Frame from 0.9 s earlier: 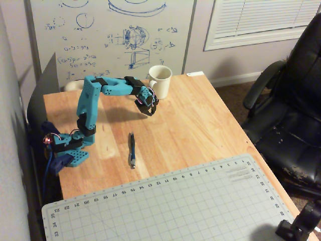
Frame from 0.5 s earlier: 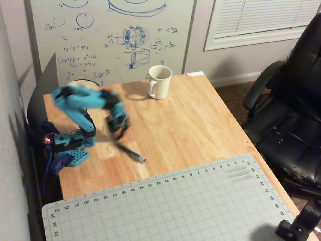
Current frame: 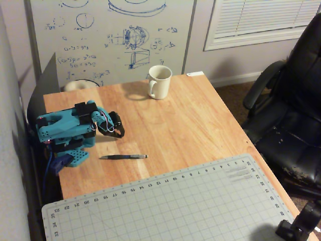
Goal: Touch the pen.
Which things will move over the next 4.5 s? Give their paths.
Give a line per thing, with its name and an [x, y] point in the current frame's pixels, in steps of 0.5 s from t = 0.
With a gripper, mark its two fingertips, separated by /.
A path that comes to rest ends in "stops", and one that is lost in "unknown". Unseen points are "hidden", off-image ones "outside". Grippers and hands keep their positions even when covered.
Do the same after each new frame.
robot gripper: [121, 138]/[123, 136] [121, 138]/[123, 136] [124, 134]/[126, 132] [127, 129]/[129, 127] [139, 127]/[141, 125] [140, 158]/[142, 157] [139, 154]/[141, 152] [138, 155]/[139, 154] [136, 157]/[137, 155] [135, 158]/[136, 156]

